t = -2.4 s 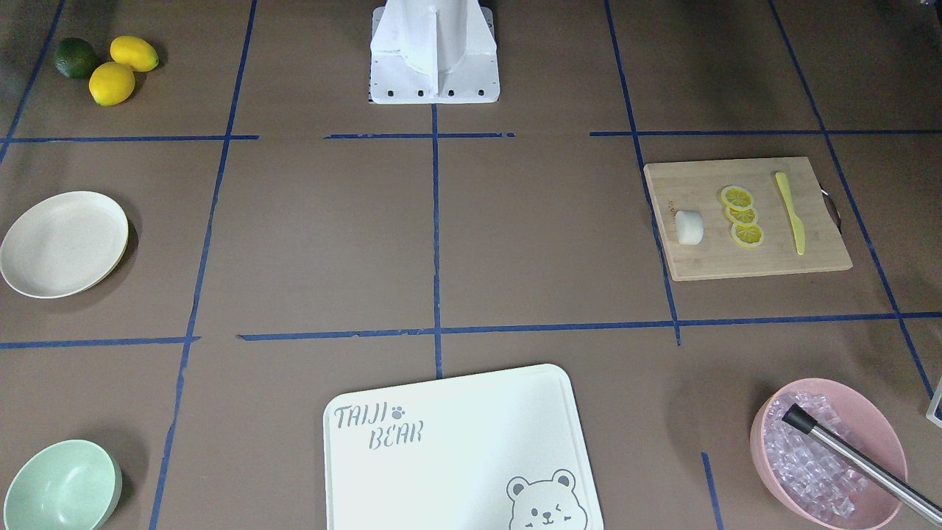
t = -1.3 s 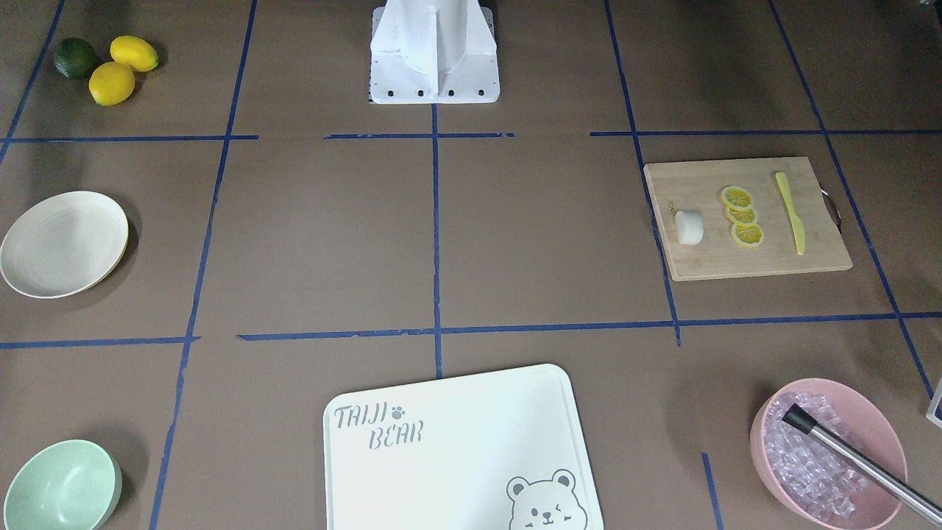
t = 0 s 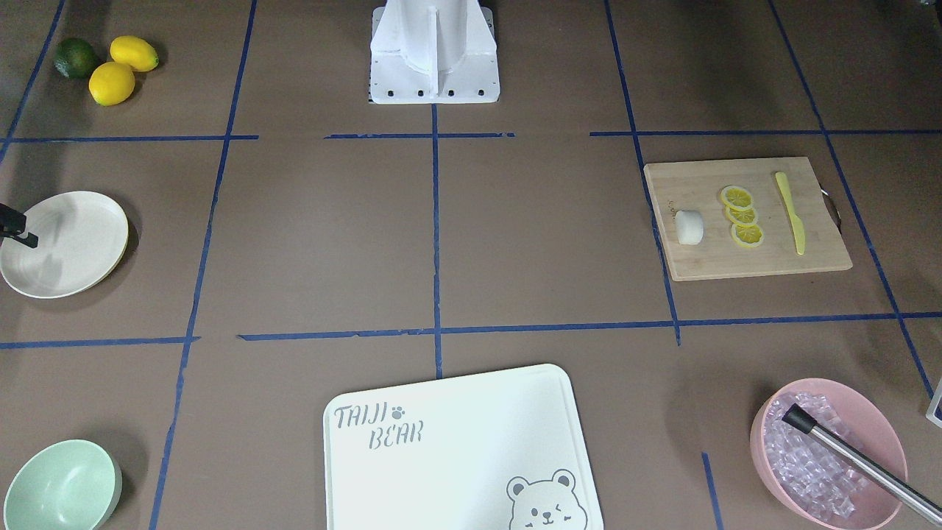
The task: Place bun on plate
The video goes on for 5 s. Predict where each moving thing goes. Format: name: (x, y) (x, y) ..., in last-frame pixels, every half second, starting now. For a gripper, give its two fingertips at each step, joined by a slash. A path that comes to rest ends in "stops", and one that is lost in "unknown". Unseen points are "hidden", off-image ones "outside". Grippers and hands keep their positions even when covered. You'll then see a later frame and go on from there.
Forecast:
round white plate: (63, 244) (80, 243) (97, 242) (200, 241) (335, 241) (412, 240) (425, 237) (438, 234) (446, 233) stops
robot's right gripper: (35, 250)/outside (30, 254)/(15, 259) (34, 258)/(31, 259) (114, 253)/(112, 254) (281, 256)/(278, 256) (384, 241)/(382, 241) (400, 239)/(384, 241) (386, 248)/(338, 248) (276, 283)/(217, 287) (82, 279)/(13, 294) outside

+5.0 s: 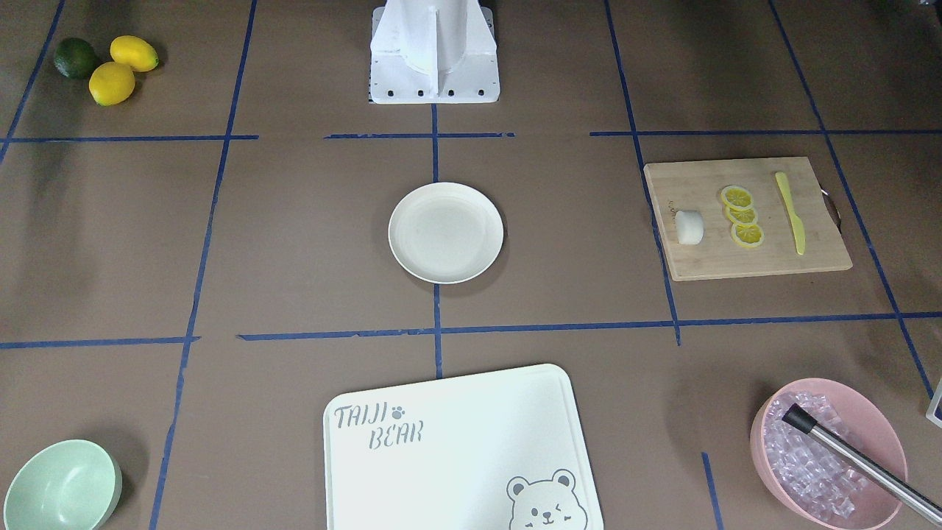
small white bun: (689, 227) (689, 227) (689, 227) (689, 227) (689, 227) (687, 227) (600, 228) (512, 228) (461, 222) (436, 219) (436, 219)
robot's left gripper: outside (905, 221)/(849, 205) (760, 221)/(709, 215) (721, 232)/(674, 226) (709, 233)/(668, 228) (690, 232)/(678, 231) (639, 234)/(626, 233) (500, 232)/(487, 233) (448, 222)/(433, 224) (453, 221)/(415, 225) (503, 208)/(452, 209)

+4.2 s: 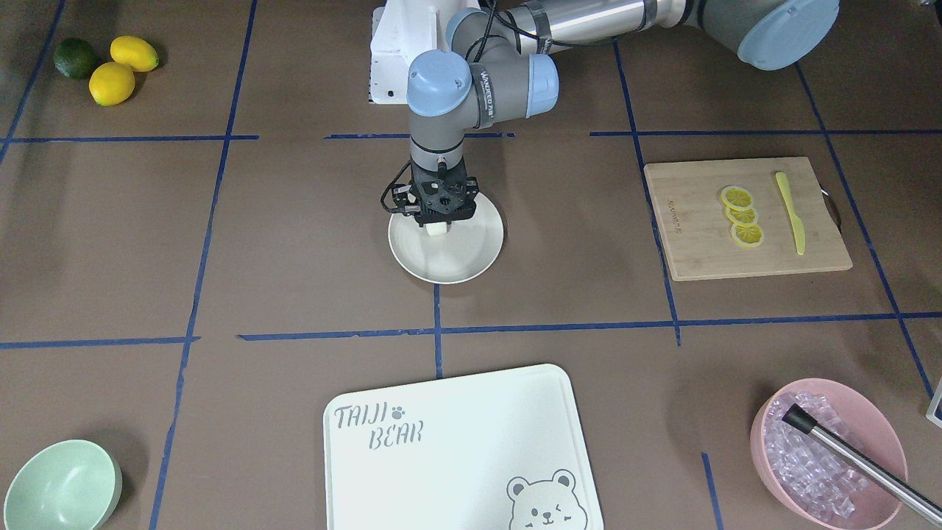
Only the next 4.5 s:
robot's left gripper: (444, 222)/(425, 225) (463, 218)/(414, 222) (576, 197)/(523, 192) (779, 201)/(721, 188) outside/(912, 169) outside outside outside outside outside

